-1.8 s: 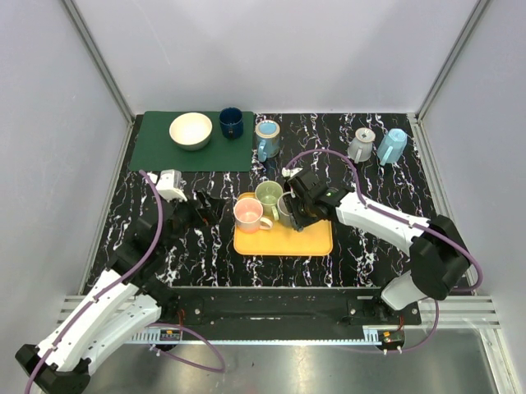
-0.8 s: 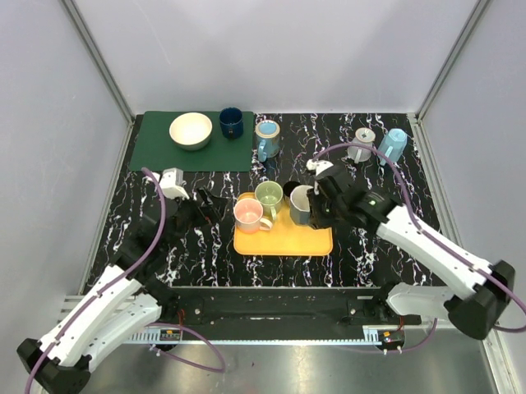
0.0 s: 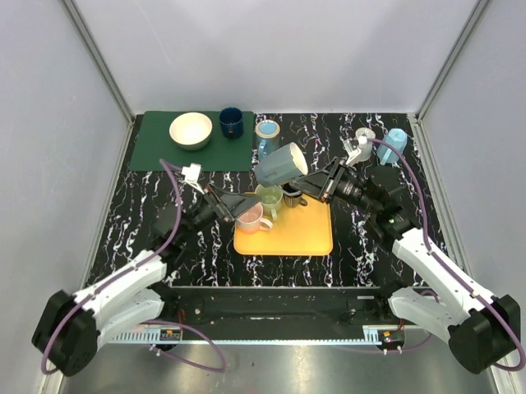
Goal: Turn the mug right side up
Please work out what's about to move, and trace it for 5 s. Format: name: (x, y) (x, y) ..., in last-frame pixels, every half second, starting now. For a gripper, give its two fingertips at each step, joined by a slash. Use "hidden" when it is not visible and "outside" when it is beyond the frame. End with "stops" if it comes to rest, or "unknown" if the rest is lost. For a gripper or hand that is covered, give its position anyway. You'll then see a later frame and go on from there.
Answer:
gray-blue mug: (281, 167) (279, 163) (279, 161) (285, 159) (290, 159) (291, 160) (277, 151) (227, 150) hidden hidden (214, 186)
robot's left gripper: (257, 196)/(260, 197) (283, 190)/(279, 194) (292, 188)/(290, 190) (291, 180)/(290, 181) (294, 178)/(294, 178) (294, 179)/(294, 180) (283, 172)/(284, 173) (230, 163)/(232, 164) (212, 190)/(216, 190) (214, 197)/(217, 197) (218, 199)/(221, 199)
robot's right gripper: (291, 182)/(292, 184) (291, 180)/(291, 182) (292, 180)/(291, 181) (294, 183)/(294, 184) (295, 184)/(295, 184) (297, 192)/(300, 191) (303, 197)/(309, 196) (318, 201)/(332, 201) (319, 199)/(334, 199) (318, 202)/(334, 202) (317, 203)/(333, 203)

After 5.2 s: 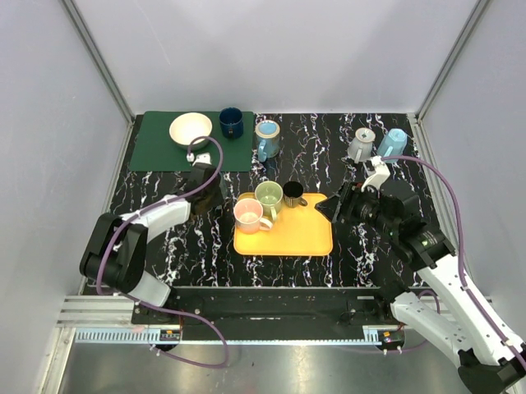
robot's left gripper: (217, 198)/(222, 197) (196, 201)/(222, 195) (188, 203)/(214, 199) (201, 210)/(226, 211) (203, 211)/(228, 212) stops
robot's right gripper: (316, 205)/(332, 205) (316, 201)/(334, 203) (310, 194)/(325, 192) (300, 199)/(312, 194) (299, 206)/(308, 202) (298, 206)/(308, 202) (295, 198)/(306, 194) (295, 199)/(306, 194) (296, 203)/(307, 198) (299, 202)/(304, 199) (300, 202)/(302, 201)

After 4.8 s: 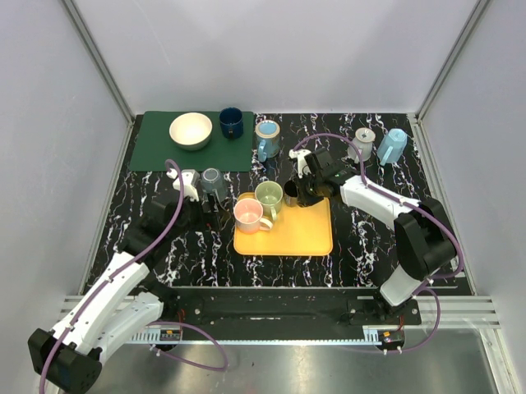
small brown striped mug: (293, 193) (301, 194) (307, 183) (291, 195) (288, 188) (287, 184) (289, 183) (292, 183) (294, 185) (278, 181) (237, 172)
robot's left gripper: (205, 213)/(229, 214) (204, 212)/(228, 213) (210, 202)/(231, 199) (251, 217)/(255, 217) (280, 225)/(283, 231) (292, 200)/(295, 205) (299, 195)/(300, 198) (303, 199)/(303, 200) (305, 201)/(305, 201) (296, 203)/(296, 203) (238, 185)/(239, 185)
robot's right gripper: (300, 202)/(301, 201) (307, 200)/(309, 199) (312, 192)/(314, 192) (301, 205)/(303, 205) (300, 197)/(300, 197) (303, 198)/(303, 198) (304, 198)/(303, 198) (305, 198)/(305, 198) (306, 200)/(307, 200) (305, 208)/(307, 205) (319, 208)/(325, 206)

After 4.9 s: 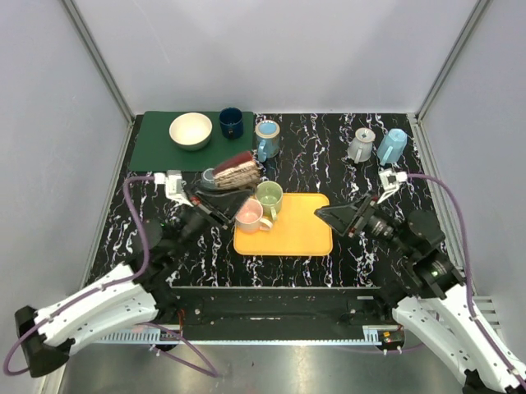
small brown striped mug: (237, 172) hidden hidden hidden hidden hidden (179, 190) stops
light green mug: (269, 199) (269, 199) (269, 199) (269, 199) (269, 199) (269, 199) (269, 199) (269, 199) (269, 198) (281, 197) (297, 202)
robot's left gripper: (249, 188)/(250, 188) (174, 196)/(174, 196) (182, 208)/(182, 208) (182, 213)/(182, 212) (176, 207)/(190, 202) (184, 194)/(209, 187) (197, 221)/(222, 217) (196, 224)/(220, 220) (195, 224)/(220, 220) (194, 222)/(219, 218) (205, 213)/(228, 209)
robot's right gripper: (316, 210)/(321, 207) (322, 203)/(332, 202) (323, 203)/(334, 201) (321, 203)/(332, 202) (311, 209)/(328, 208) (290, 207)/(310, 203) (269, 208)/(288, 203) (267, 209)/(282, 204) (275, 208)/(279, 207) (288, 207)/(292, 206) (300, 209)/(304, 208)

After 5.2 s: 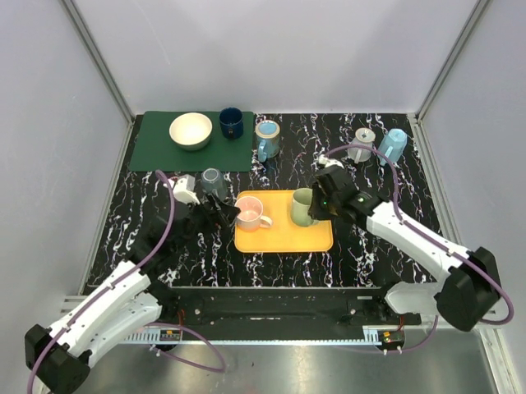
light green mug: (305, 207) (298, 211) (291, 196) (286, 187) (289, 184) (294, 181) (299, 181) (283, 177) (213, 162) (139, 179) hidden
robot's left gripper: (220, 213)/(239, 209) (259, 226)/(273, 226) (275, 227)/(285, 225) (293, 220)/(297, 219) (297, 206)/(299, 205) (298, 198)/(299, 198) (300, 199)/(300, 199) (288, 197)/(288, 197) (214, 175)/(216, 175) (146, 205)/(149, 203) (151, 218)/(153, 216)
robot's right gripper: (310, 212)/(314, 212) (305, 217)/(308, 218) (302, 207)/(303, 208) (301, 199)/(300, 201) (302, 199)/(302, 201) (300, 201)/(300, 202) (301, 203)/(302, 204) (300, 205)/(304, 205) (308, 207)/(317, 206) stops

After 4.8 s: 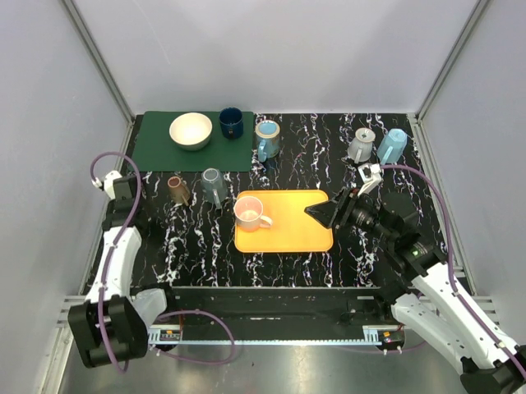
pink mug: (250, 213) (250, 213) (250, 213) (250, 213) (250, 213) (250, 213) (251, 211) (274, 202) (282, 192) (280, 179) (280, 172)
robot's left gripper: (142, 212)/(145, 210) (151, 214)/(153, 213) (145, 215)/(157, 203) (167, 203)/(190, 189) (183, 224)/(207, 215) (185, 224)/(209, 216) (185, 224)/(209, 216) (195, 220)/(216, 210) (240, 210)/(247, 208) (274, 214)/(279, 218) (290, 192)/(292, 196)
robot's right gripper: (306, 208)/(317, 206) (307, 210)/(318, 208) (300, 207)/(315, 207) (271, 213)/(287, 206) (260, 225)/(272, 213) (260, 223)/(270, 213) (262, 219)/(264, 216) (286, 215)/(289, 213) (305, 206)/(307, 206) (293, 191)/(294, 192) (294, 189)/(294, 189)

